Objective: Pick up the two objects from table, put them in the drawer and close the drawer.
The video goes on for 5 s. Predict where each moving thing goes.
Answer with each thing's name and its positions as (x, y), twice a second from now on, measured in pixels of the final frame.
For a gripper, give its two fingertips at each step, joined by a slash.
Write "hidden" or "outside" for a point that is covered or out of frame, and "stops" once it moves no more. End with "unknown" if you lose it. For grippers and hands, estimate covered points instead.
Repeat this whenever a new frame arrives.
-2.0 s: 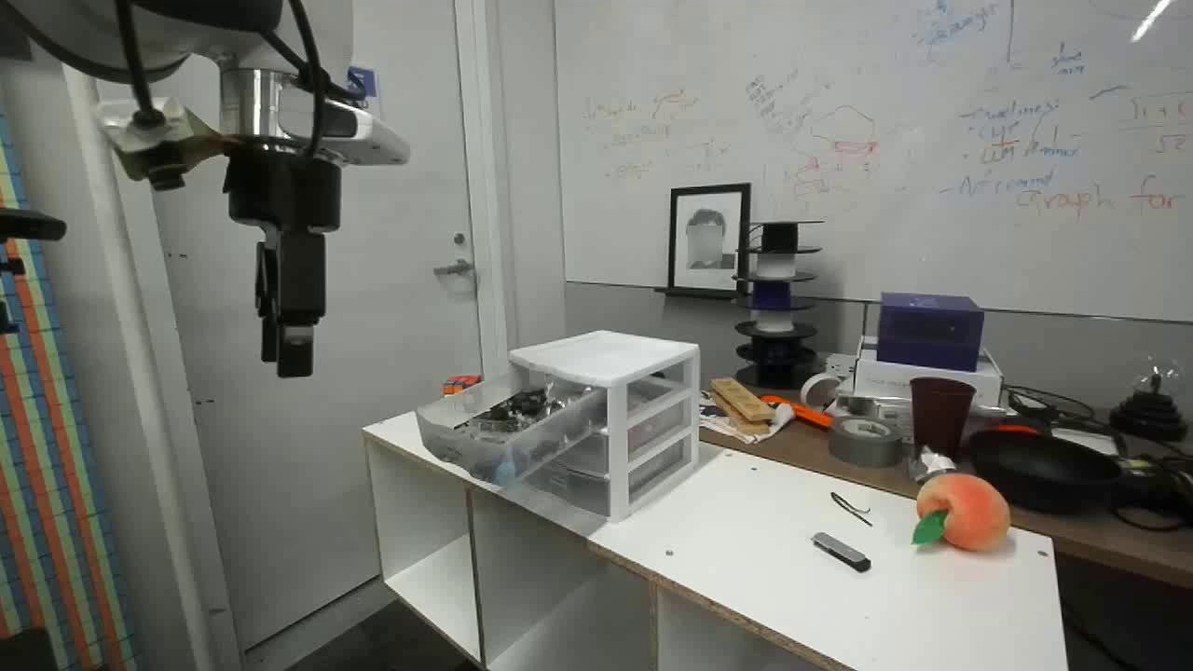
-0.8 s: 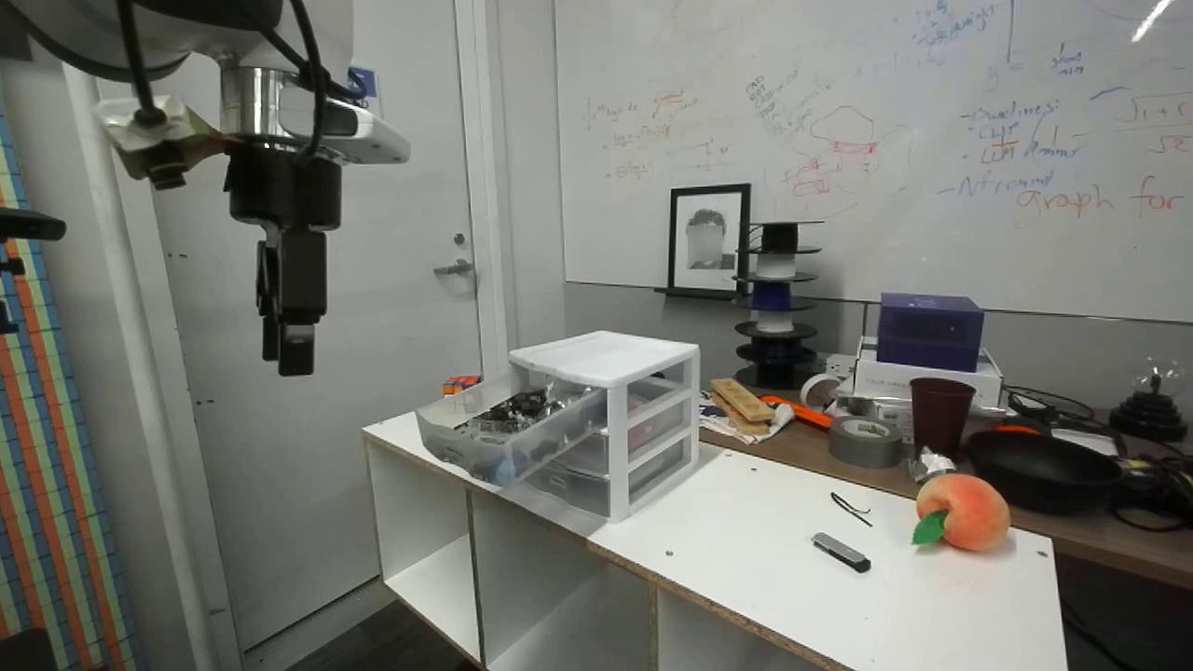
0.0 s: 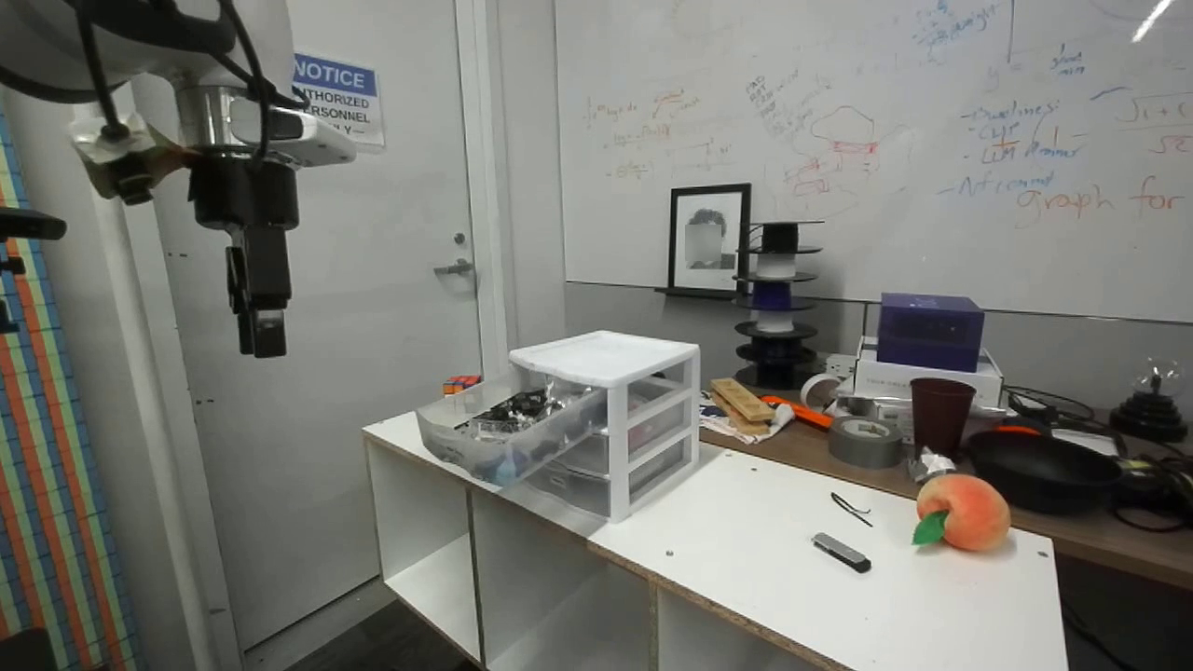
clear plastic bag with green item: hidden hidden hidden hidden hidden hidden hidden hidden hidden (364, 347) (389, 332)
gripper: (273, 356)/(257, 355) (343, 340)/(328, 337) (444, 367)/(417, 366) (449, 384)/(420, 383) (469, 416)/(442, 412) (479, 427)/(452, 422) (472, 438)/(455, 436) (470, 437)/(466, 436) (428, 426)/(424, 426) (375, 369)/(372, 369) (391, 346)/(391, 344)

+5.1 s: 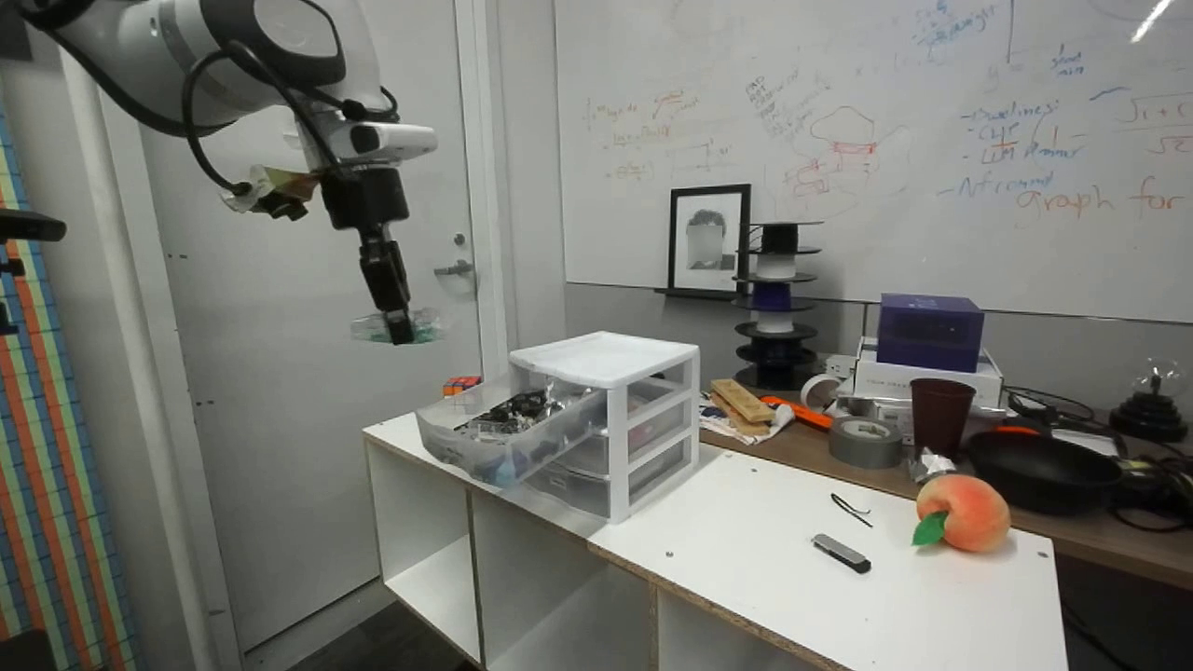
clear plastic bag with green item: (399, 326) (471, 340) (500, 377) (507, 392) stops
gripper: (407, 341)/(408, 339) (486, 348)/(487, 344) (496, 400)/(495, 397) (509, 405)/(508, 401) (506, 370)/(497, 366) (488, 310)/(459, 320) (495, 234)/(442, 259) (495, 250)/(441, 274) (542, 226)/(477, 254) (713, 267)/(627, 297) (719, 399)/(644, 409)

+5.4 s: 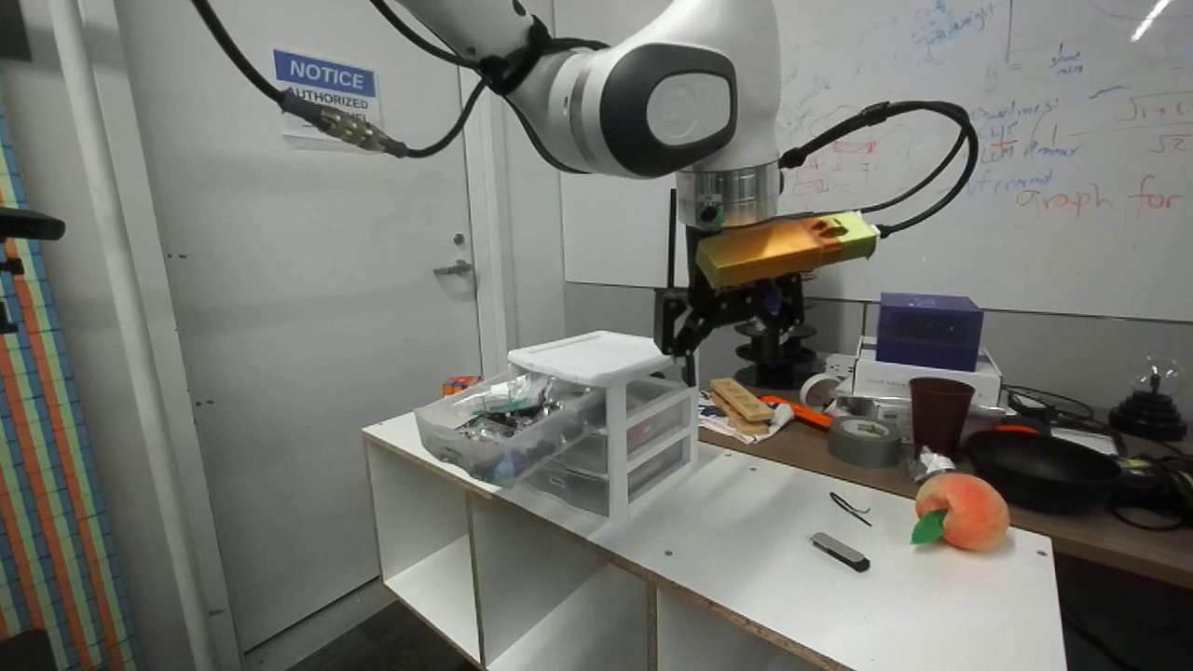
black and silver USB stick: (841, 552) (841, 552) (841, 552) (841, 552) (841, 552) (842, 551) (856, 545) (863, 495) (839, 406) (769, 341) (639, 309)
gripper: (767, 368)/(692, 386) (789, 414)/(712, 432) (837, 492)/(766, 515) (860, 525)/(797, 552) (872, 529)/(813, 559) (858, 537)/(824, 555) (849, 542)/(836, 549) (864, 507)/(849, 513) (861, 391)/(845, 398) (795, 332)/(778, 339) (653, 302)/(635, 309)

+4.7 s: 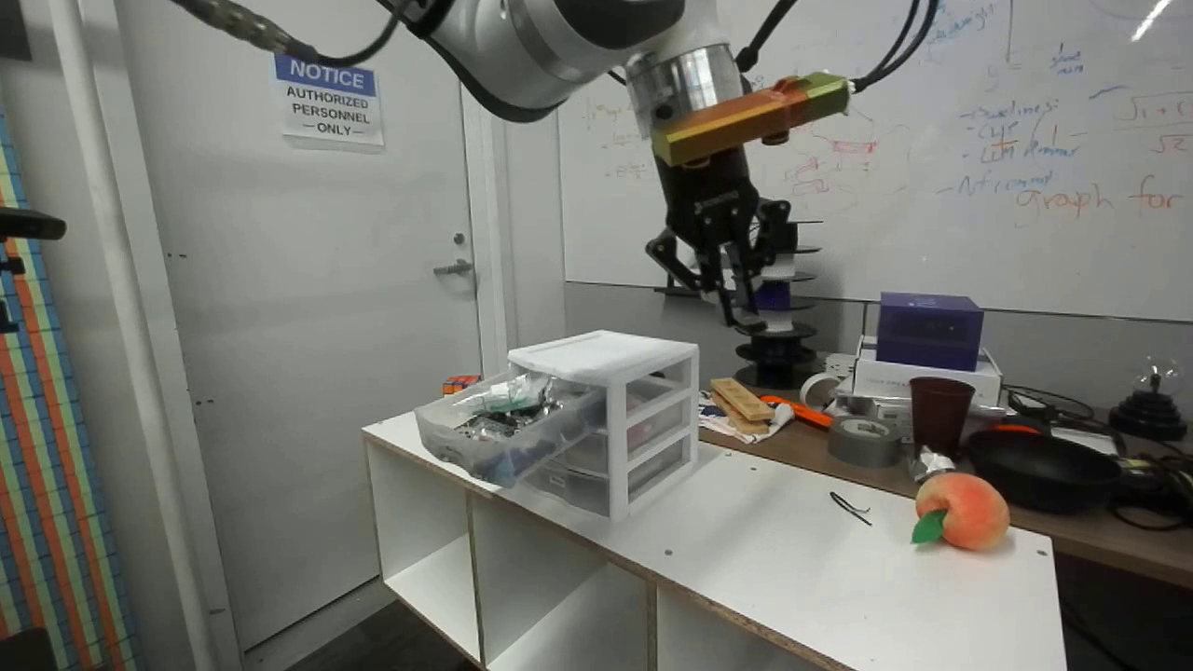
black and silver USB stick: (746, 319) (585, 305) (525, 347) (507, 377) (512, 397) stops
gripper: (750, 319)/(732, 326) (597, 302)/(579, 310) (506, 346)/(489, 353) (512, 389)/(496, 396) (531, 361)/(483, 384) (518, 285)/(447, 329) (407, 334)/(326, 367) (347, 390)/(293, 397) (342, 497)/(314, 475) (385, 488)/(375, 478) (408, 467)/(407, 466)

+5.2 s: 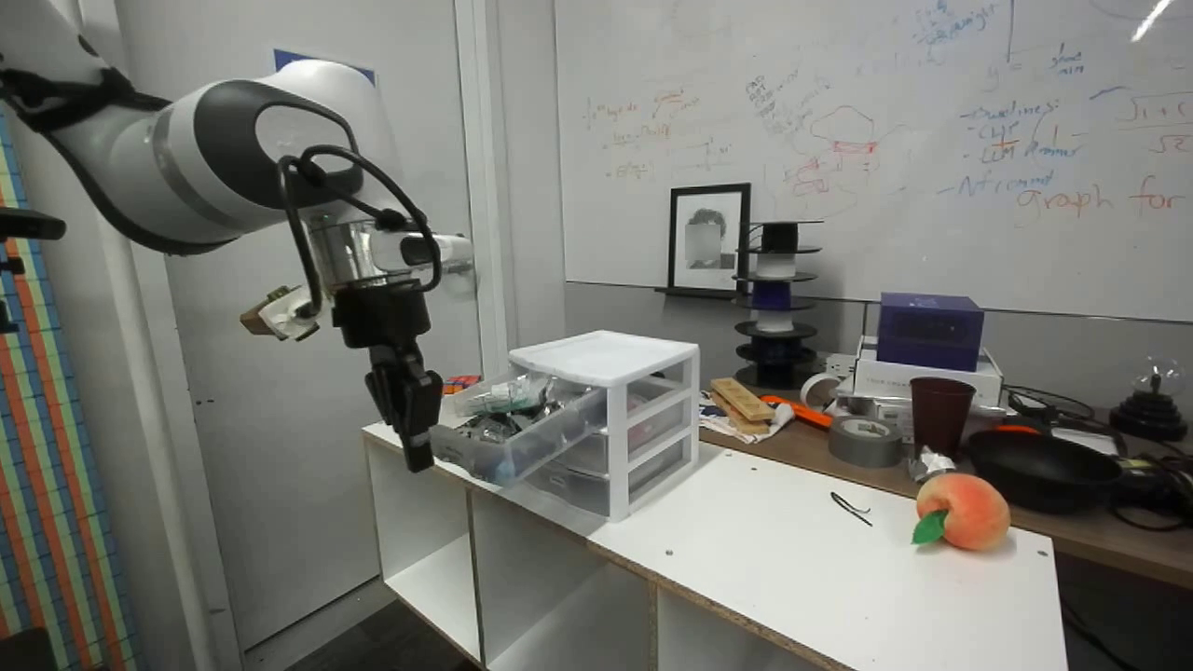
clear plastic bag with green item: (509, 395) (511, 395) (528, 392) (554, 386) hidden hidden hidden hidden hidden hidden hidden
translucent plastic drawer: (515, 425) (518, 424) (538, 415) (571, 399) (583, 393) (594, 388) stops
gripper: (424, 468)/(422, 467) (444, 466)/(443, 466) (449, 465)/(449, 464) (505, 412)/(504, 412) (537, 406)/(537, 406) (558, 412)/(557, 412) (566, 409)/(565, 409) (566, 409)/(565, 409) (483, 407)/(483, 407) (384, 352)/(383, 352) (346, 192)/(337, 194)

